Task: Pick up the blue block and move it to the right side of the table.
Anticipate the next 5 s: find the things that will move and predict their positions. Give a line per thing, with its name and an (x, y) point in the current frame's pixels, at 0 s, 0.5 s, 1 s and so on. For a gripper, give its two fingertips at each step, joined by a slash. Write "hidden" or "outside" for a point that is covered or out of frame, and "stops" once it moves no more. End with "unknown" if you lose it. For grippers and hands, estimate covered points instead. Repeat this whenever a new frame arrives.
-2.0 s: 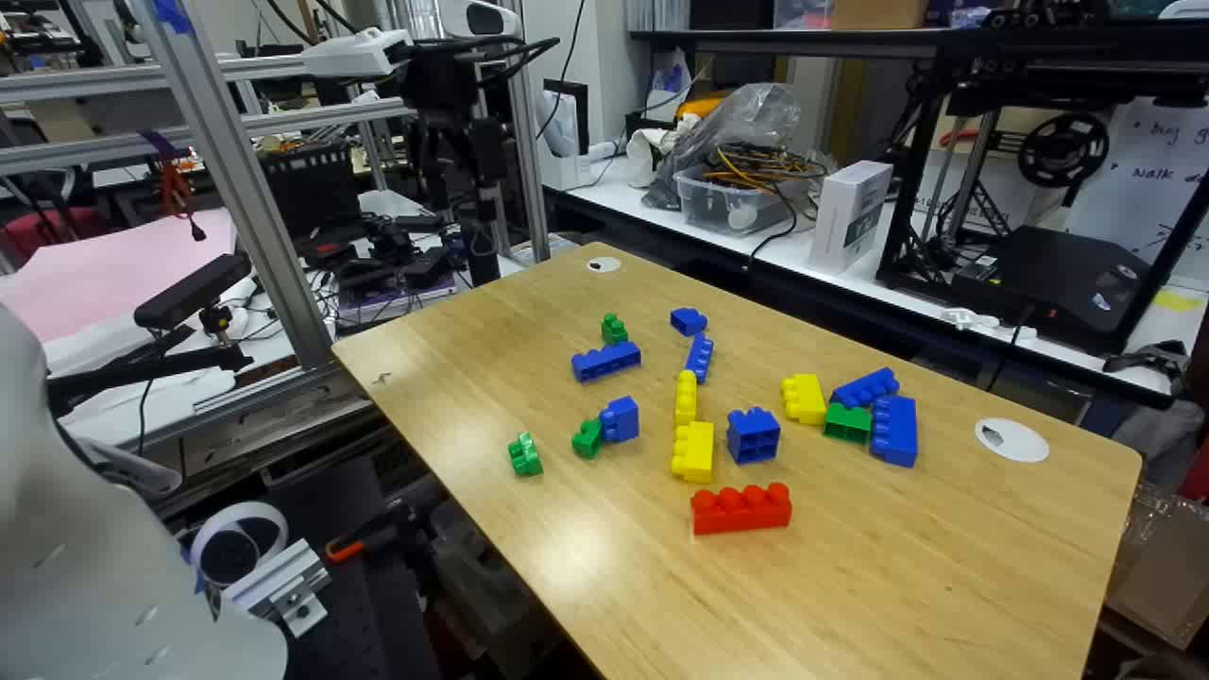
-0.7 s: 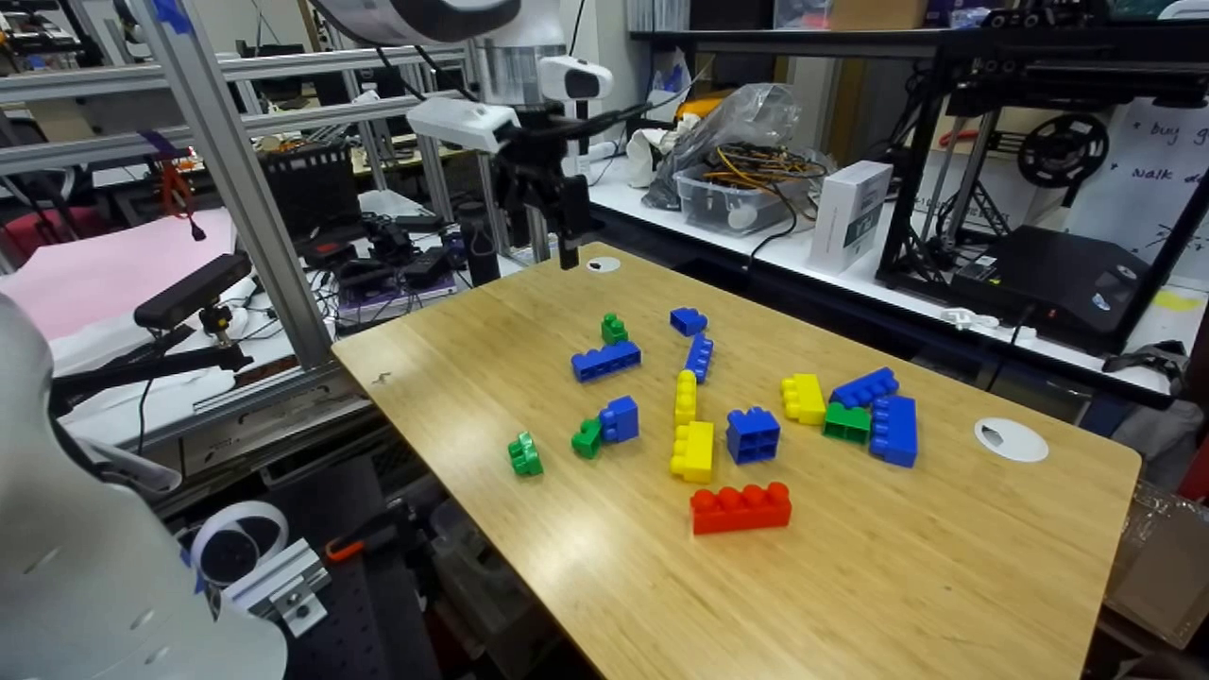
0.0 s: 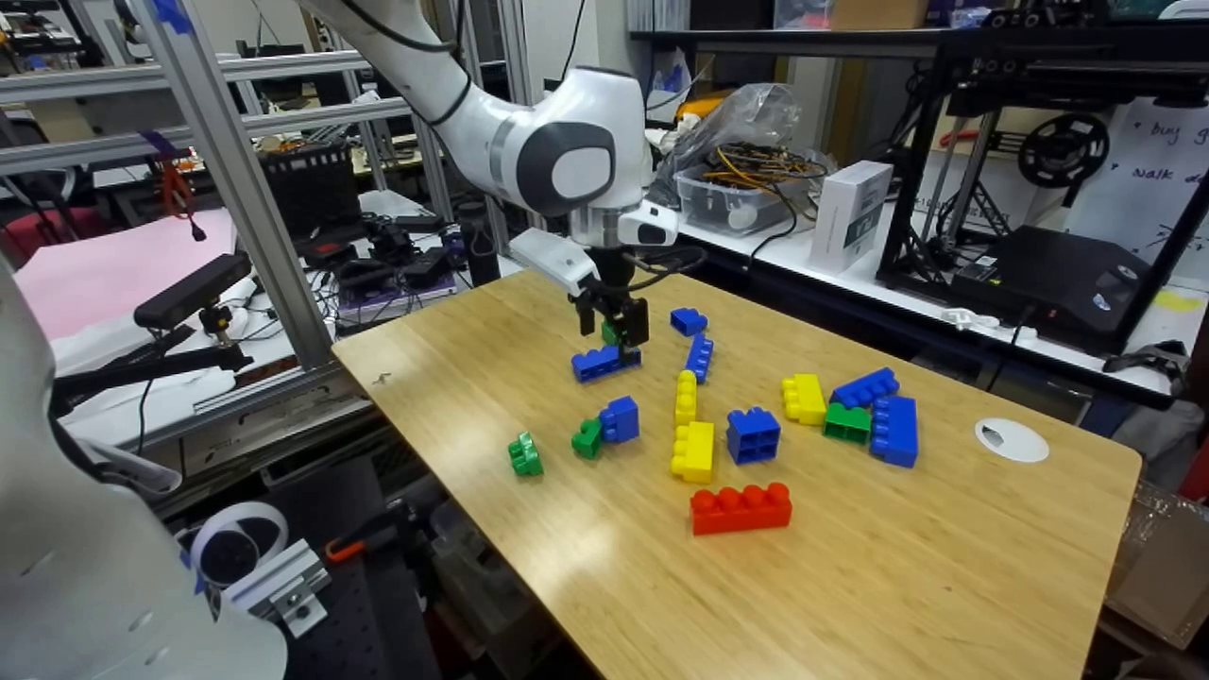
small blue block: (620, 419) (620, 419) (620, 419) (620, 419) (620, 419) (620, 419) (620, 419) (630, 416) (648, 411) (665, 405) (735, 433)
gripper: (626, 360)/(589, 333) (638, 380)/(604, 353) (638, 380)/(604, 353) (642, 382)/(611, 354) (643, 418)/(616, 386) (650, 424)/(623, 393) (650, 435)/(624, 405) (640, 430)/(626, 415) (640, 429)/(630, 418) (682, 414)/(671, 401) (754, 454)/(740, 434)

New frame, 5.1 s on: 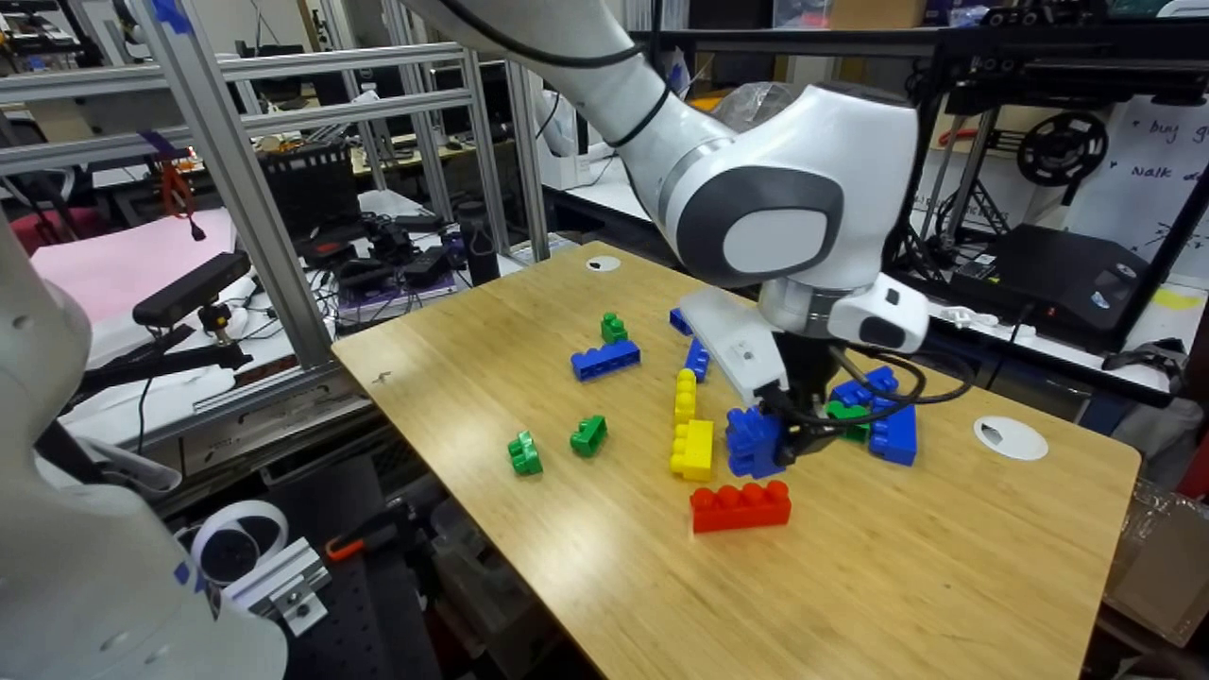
small blue block: (758, 442) (796, 395) (810, 379) (812, 378) (814, 379) (816, 380) (818, 381) (828, 415) (839, 454) (842, 469) (844, 480)
gripper: (783, 463)/(768, 442) (839, 418)/(820, 397) (828, 391)/(809, 373) (835, 395)/(815, 378) (835, 392)/(815, 375) (835, 392)/(815, 375) (836, 393)/(817, 377) (870, 427)/(850, 409) (859, 467)/(839, 451) (862, 488)/(841, 472) (863, 493)/(842, 477)

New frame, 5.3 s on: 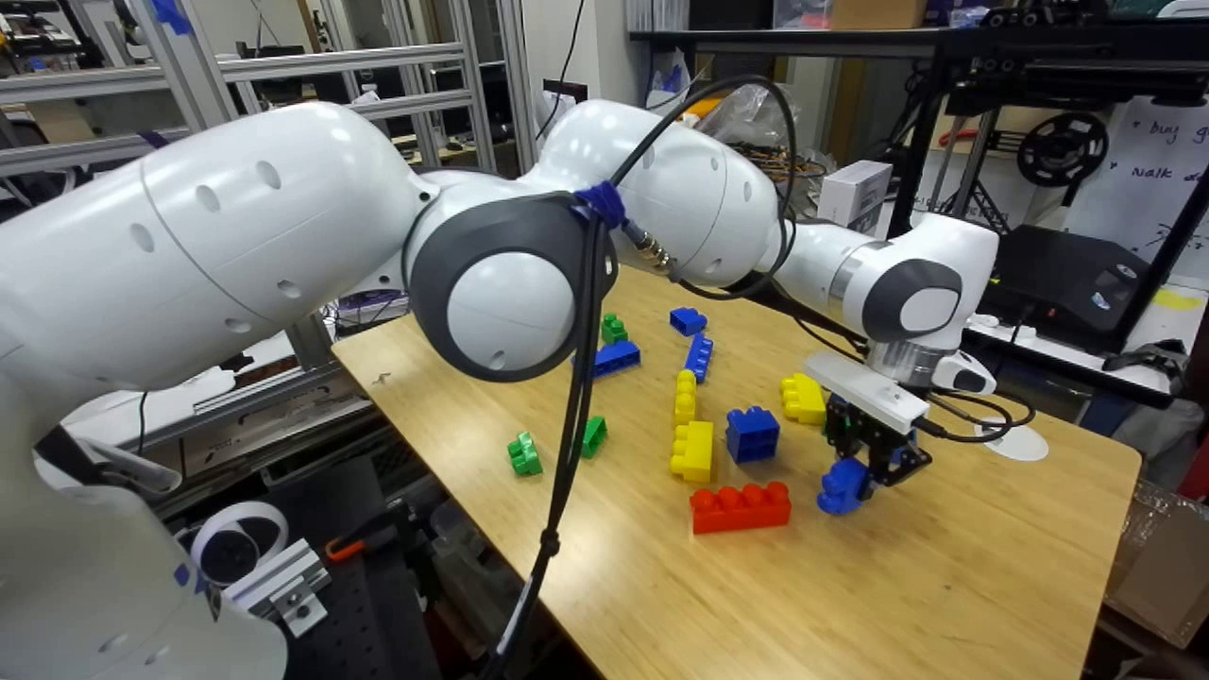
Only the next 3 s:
gripper: (863, 498)/(842, 482) (870, 497)/(847, 481) (904, 480)/(852, 446) (952, 403)/(889, 372) (931, 406)/(871, 374) (884, 423)/(826, 389) (816, 457)/(763, 418)

